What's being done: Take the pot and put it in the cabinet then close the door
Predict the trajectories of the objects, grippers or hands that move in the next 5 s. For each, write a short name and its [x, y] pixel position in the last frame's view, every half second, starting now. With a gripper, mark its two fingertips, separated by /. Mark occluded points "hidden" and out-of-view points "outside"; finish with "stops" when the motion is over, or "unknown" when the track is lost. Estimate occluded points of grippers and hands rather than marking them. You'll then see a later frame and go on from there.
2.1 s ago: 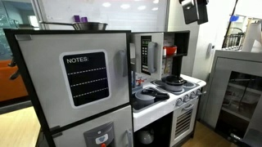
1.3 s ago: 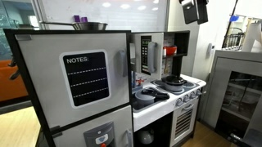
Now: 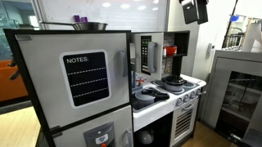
gripper: [203, 23]/[193, 23] [203, 23]/[193, 23] [203, 23]/[193, 23] [203, 23]/[193, 23] [205, 22]/[194, 20] [215, 18]/[206, 14] [208, 38]/[206, 36] [197, 57]/[198, 59] [196, 59]/[198, 60] [196, 59]/[197, 60] [195, 64]/[197, 67]

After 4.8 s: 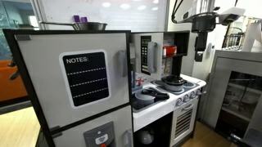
gripper: [197, 60]/[198, 62] [187, 72]/[191, 77] [174, 81]/[178, 87] [168, 86]/[172, 94] [165, 91]/[168, 100] [163, 94]/[166, 103] [162, 95]/[165, 103] [162, 98]/[163, 102] [162, 98]/[163, 102] [160, 97]/[160, 100] [161, 94]/[161, 96]

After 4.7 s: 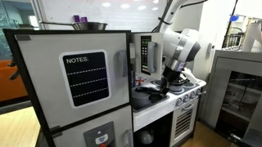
gray pot with black handle: [144, 96] [149, 93] [153, 89] [155, 86] [163, 81] [173, 68] [173, 57] [171, 52] [167, 51] [161, 49] [155, 48]
gripper: [159, 95]/[159, 98] [166, 93]/[165, 96] [171, 89]/[170, 91] [172, 84]/[172, 86] [183, 80]/[182, 82] [193, 67]/[192, 68] [193, 55]/[193, 56] [193, 50]/[193, 51] [187, 48]/[188, 49] [181, 44]/[182, 45] [175, 45]/[175, 46]

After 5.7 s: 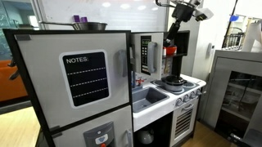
gray pot with black handle: [146, 48] [141, 48] [137, 49] stops
gripper: [165, 46]/[165, 47] [159, 47]/[159, 48] [153, 48]/[152, 49] [150, 49]/[150, 51] [151, 50]/[150, 51] [151, 49]/[150, 52] [154, 48]/[153, 50] [169, 46]/[168, 49] [194, 52]/[193, 53] [209, 54]/[210, 53] [209, 54]/[210, 53]

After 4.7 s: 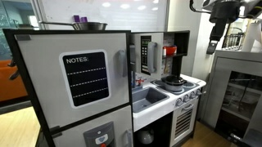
gripper: [209, 54]/[210, 53] [208, 54]/[209, 53] [196, 46]/[195, 45] [197, 30]/[197, 27] [193, 19]/[196, 14] [184, 12]/[189, 6] [169, 15]/[176, 9] [153, 18]/[161, 13] [149, 24]/[157, 20] [148, 32]/[157, 29] [145, 42]/[152, 42]

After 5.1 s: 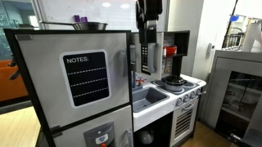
gray toy microwave cabinet door: [145, 54] [145, 54] [147, 54] [150, 52] [151, 51] [151, 49] [149, 48] [148, 48] [147, 48] stops
gripper: [144, 42]/[151, 43] [145, 46]/[150, 47] [146, 47]/[150, 49] [147, 46]/[150, 51] [150, 46]/[153, 52] [151, 45]/[153, 52] [153, 49]/[155, 56] [154, 46]/[154, 53] [151, 46]/[150, 53] [149, 46]/[146, 53] [148, 44]/[146, 51]

